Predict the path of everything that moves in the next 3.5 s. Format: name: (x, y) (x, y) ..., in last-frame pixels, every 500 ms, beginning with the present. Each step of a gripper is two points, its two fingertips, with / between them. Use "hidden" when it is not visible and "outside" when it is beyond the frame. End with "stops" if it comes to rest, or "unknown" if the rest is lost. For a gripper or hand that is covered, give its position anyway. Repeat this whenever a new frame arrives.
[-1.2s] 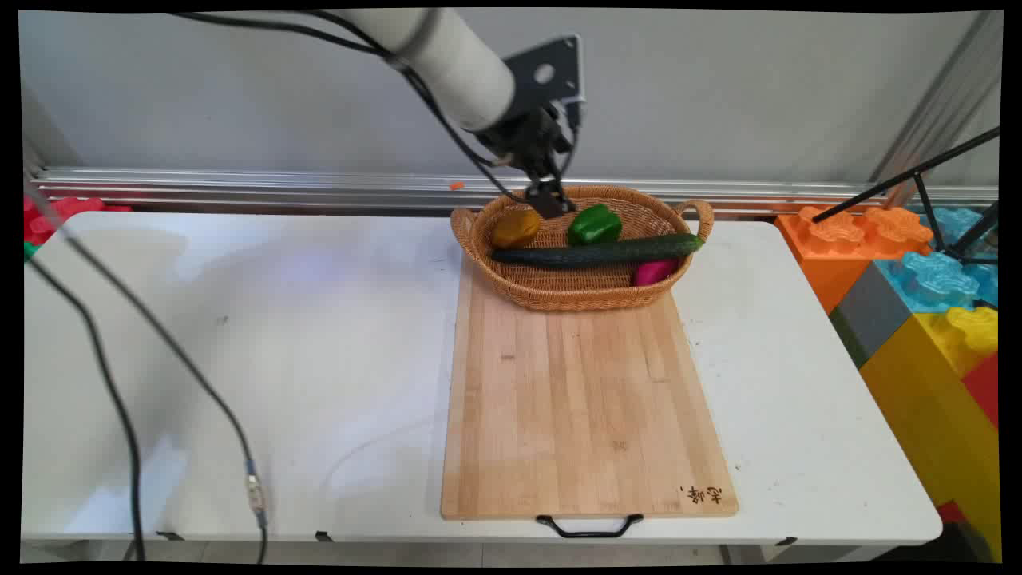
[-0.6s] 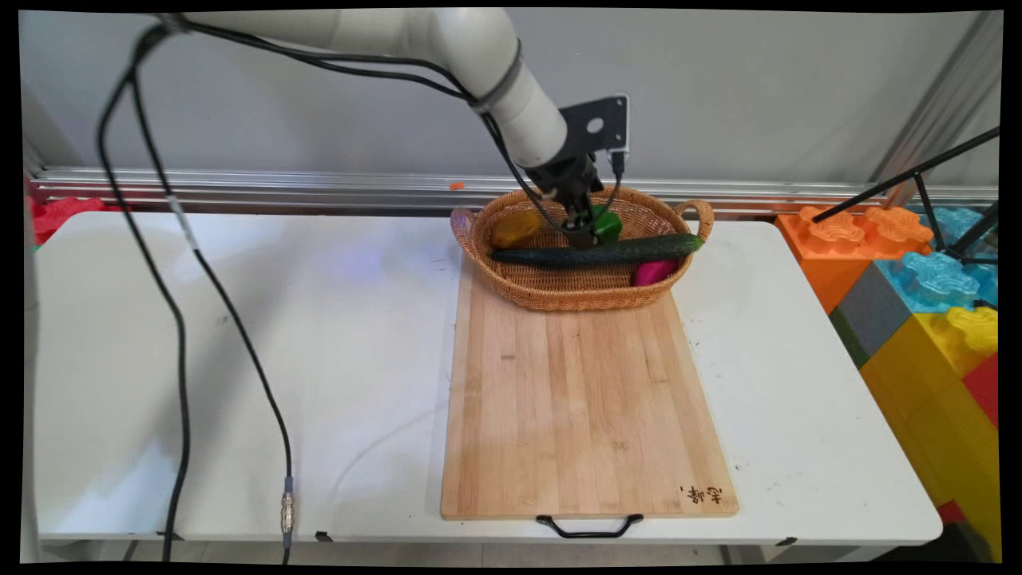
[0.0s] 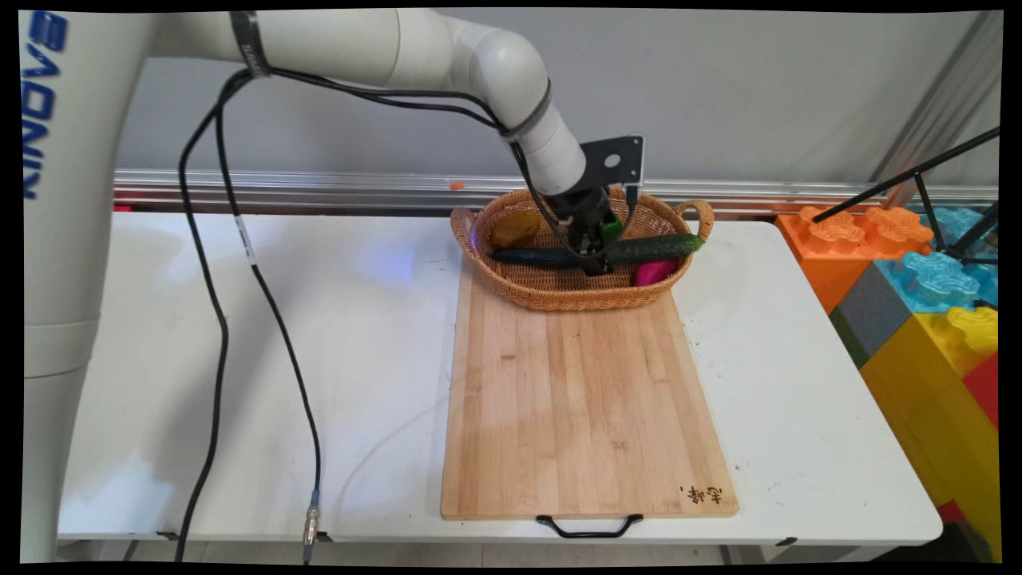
green cucumber: (600, 252) (600, 255) (608, 249) (619, 225) (645, 232) (617, 271) (590, 310) (564, 347)
robot gripper: (599, 273)/(594, 248) (602, 267)/(599, 251) (608, 259)/(605, 243) (620, 236)/(615, 219) (647, 243)/(642, 225) (619, 284)/(616, 266) (591, 324)/(591, 306) (565, 363)/(567, 343)

